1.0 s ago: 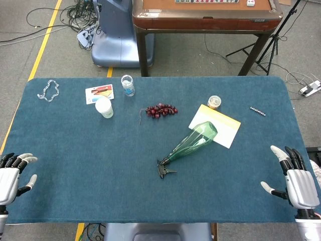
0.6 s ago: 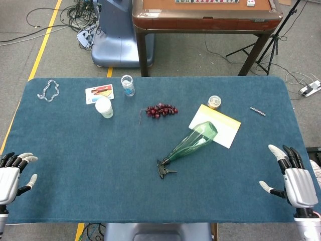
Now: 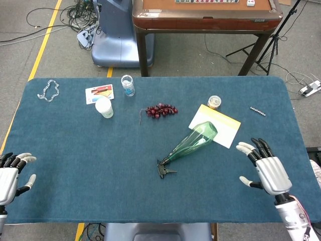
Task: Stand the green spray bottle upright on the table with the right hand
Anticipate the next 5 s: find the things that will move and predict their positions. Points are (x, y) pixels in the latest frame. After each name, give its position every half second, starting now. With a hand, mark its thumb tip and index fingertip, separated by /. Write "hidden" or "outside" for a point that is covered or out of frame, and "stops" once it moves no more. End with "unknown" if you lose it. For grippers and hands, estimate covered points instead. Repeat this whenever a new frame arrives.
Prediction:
green spray bottle: (190, 145) (190, 145) (190, 145) (190, 145) (190, 145) (189, 145) (187, 142) (185, 142) (186, 144) (181, 144) (174, 140)
left robot hand: (35, 175)/(36, 159) (33, 176)/(34, 160) (30, 177)/(31, 161) (28, 178)/(29, 162) (26, 179)/(27, 162) (25, 179)/(26, 163) (25, 180)/(25, 164) (27, 179)/(28, 164) (29, 180)/(30, 164) stops
right robot hand: (240, 178)/(237, 147) (209, 172)/(196, 148) (193, 167)/(175, 149) (186, 164)/(169, 149) (181, 162)/(166, 150) (178, 159)/(165, 150) (174, 155)/(164, 144) (174, 149)/(168, 136) (180, 145)/(176, 131) (179, 142)/(173, 131) (172, 140)/(166, 128)

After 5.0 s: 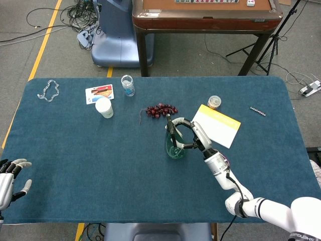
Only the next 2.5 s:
green spray bottle: (174, 140) (173, 144) (178, 148) stops
right robot hand: (172, 140)/(166, 128) (171, 145)/(166, 132) (177, 152)/(172, 133) (180, 153)/(176, 120) (190, 156)/(189, 116) (214, 160)/(214, 124)

